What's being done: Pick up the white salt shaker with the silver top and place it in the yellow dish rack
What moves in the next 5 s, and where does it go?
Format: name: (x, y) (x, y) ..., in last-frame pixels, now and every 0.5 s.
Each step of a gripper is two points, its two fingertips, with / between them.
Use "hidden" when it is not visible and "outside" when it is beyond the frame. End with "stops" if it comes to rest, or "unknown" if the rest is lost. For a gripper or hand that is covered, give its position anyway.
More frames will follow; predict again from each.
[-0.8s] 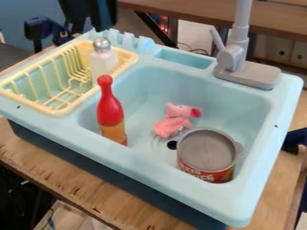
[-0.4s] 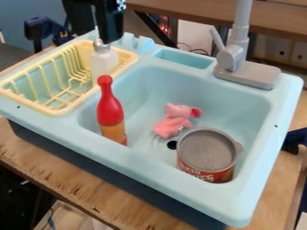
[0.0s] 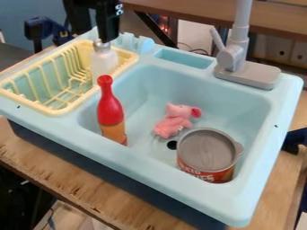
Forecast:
white salt shaker with silver top: (104, 65) (104, 65) (104, 65) (104, 65) (90, 48) (66, 48) (52, 64) (49, 84) (45, 91) (43, 93) (43, 93)
black robot gripper: (82, 33)/(109, 40) (80, 37)/(106, 44) (82, 48)/(106, 52) (87, 52)/(104, 56) (70, 32)/(86, 35) (43, 30)/(61, 32) (29, 47)/(47, 50) (26, 71)/(43, 73) (15, 63)/(39, 66) (21, 41)/(50, 45) (64, 8)/(91, 14)

